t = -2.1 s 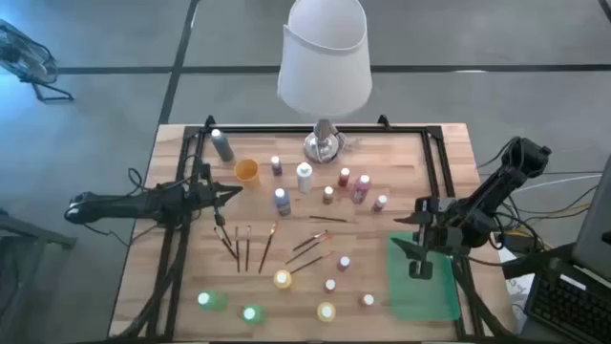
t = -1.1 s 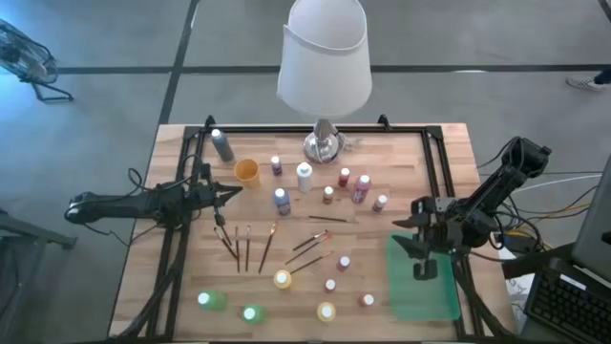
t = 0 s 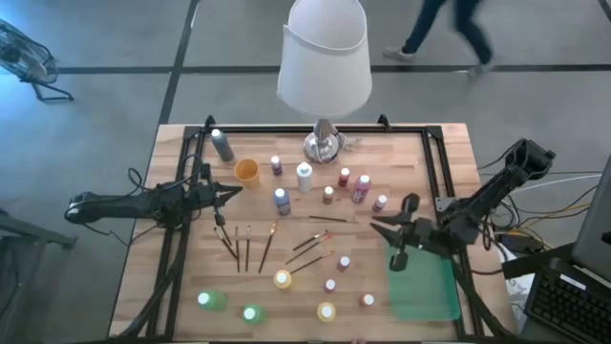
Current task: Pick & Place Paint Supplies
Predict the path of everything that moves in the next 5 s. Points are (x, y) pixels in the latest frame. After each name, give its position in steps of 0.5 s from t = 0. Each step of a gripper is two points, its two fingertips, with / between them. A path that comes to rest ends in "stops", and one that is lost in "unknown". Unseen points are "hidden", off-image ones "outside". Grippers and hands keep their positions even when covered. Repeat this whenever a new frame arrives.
robot's right gripper: (368, 223)/(369, 218) (356, 237)/(356, 233) (355, 240)/(355, 232) (353, 233)/(353, 224) (356, 229)/(357, 218) (368, 250)/(369, 241) (371, 291)/(371, 279) (366, 307)/(367, 296) stops

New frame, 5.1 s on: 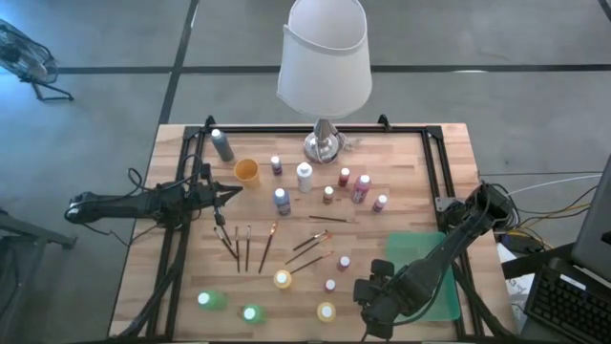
small red paint bottle: (366, 301) (366, 301) (366, 301) (366, 300) (373, 293) (400, 268) (418, 253) (421, 250) (428, 248) (434, 244) (435, 243)
robot's right gripper: (368, 308)/(369, 294) (367, 308)/(368, 296) (367, 306)/(368, 297) (366, 305)/(367, 297) (374, 296)/(374, 288) (407, 267)/(410, 260) (419, 250)/(423, 243) (421, 250)/(425, 245) (431, 250)/(434, 245) (436, 246)/(441, 242) (436, 246)/(442, 241)

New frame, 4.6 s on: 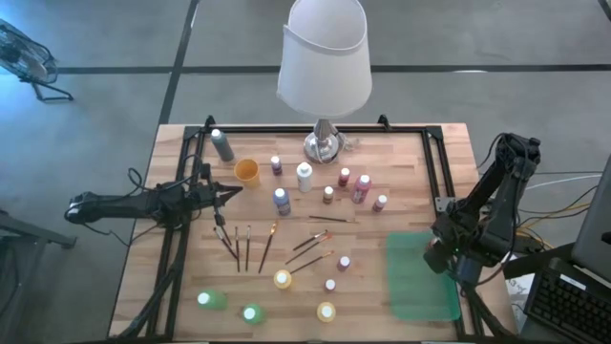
robot's right gripper: (437, 246)/(442, 241) (436, 246)/(442, 241) (435, 246)/(442, 239) (436, 241)/(445, 233) (432, 240)/(443, 231) (423, 241)/(434, 231) (410, 229)/(419, 219) (401, 213)/(409, 204) (390, 207)/(398, 197) (385, 205)/(393, 194) (380, 203)/(388, 192)

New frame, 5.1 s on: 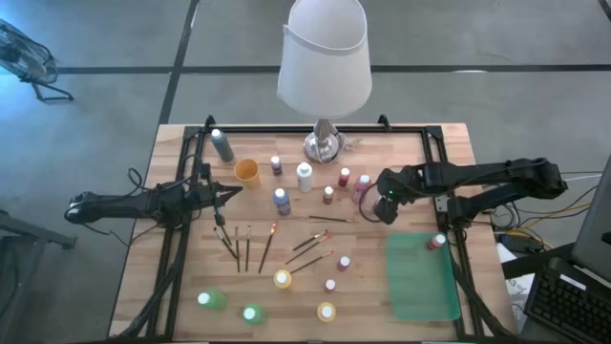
small magenta paint bottle: (379, 204) hidden hidden hidden hidden hidden (388, 214) (408, 243) (426, 254) (436, 256) (437, 254)
robot's right gripper: (380, 203)/(388, 192) (377, 203)/(384, 193) (377, 205)/(384, 194) (379, 203)/(383, 198) (380, 203)/(384, 198) (381, 202)/(384, 197) (386, 214)/(389, 208) (409, 242)/(412, 236) (435, 262)/(439, 257) (437, 257)/(442, 253) (438, 254)/(443, 250)

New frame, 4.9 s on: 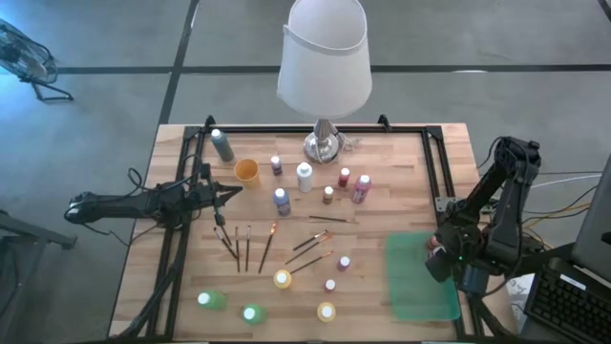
robot's right gripper: (438, 255)/(443, 250) (440, 254)/(446, 250) (439, 252)/(445, 248) (437, 255)/(447, 248) (438, 255)/(448, 247) (432, 245)/(441, 237) (401, 228)/(407, 216) (375, 245)/(376, 234) (366, 252)/(367, 242) (357, 261)/(357, 249) (348, 265)/(348, 252)

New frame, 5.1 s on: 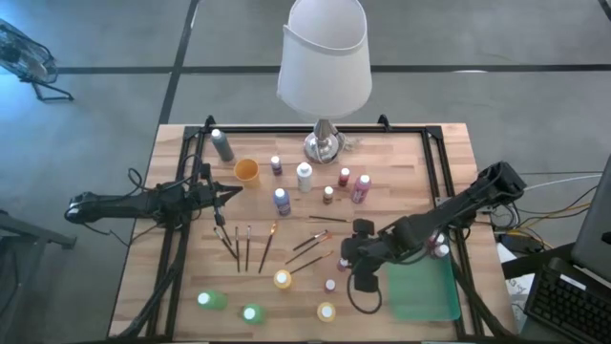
small purple paint bottle: (343, 264) (343, 264) (343, 264) (343, 264) (343, 264) (343, 264) (345, 265) (368, 277) (395, 274) (421, 271) (438, 267)
robot's right gripper: (347, 267)/(347, 253) (345, 269)/(345, 255) (344, 268)/(344, 255) (343, 269)/(343, 256) (343, 268)/(343, 258) (343, 267)/(343, 259) (347, 266)/(348, 258) (370, 277)/(370, 269) (418, 278)/(421, 271) (439, 273)/(443, 267) (443, 267)/(449, 262)

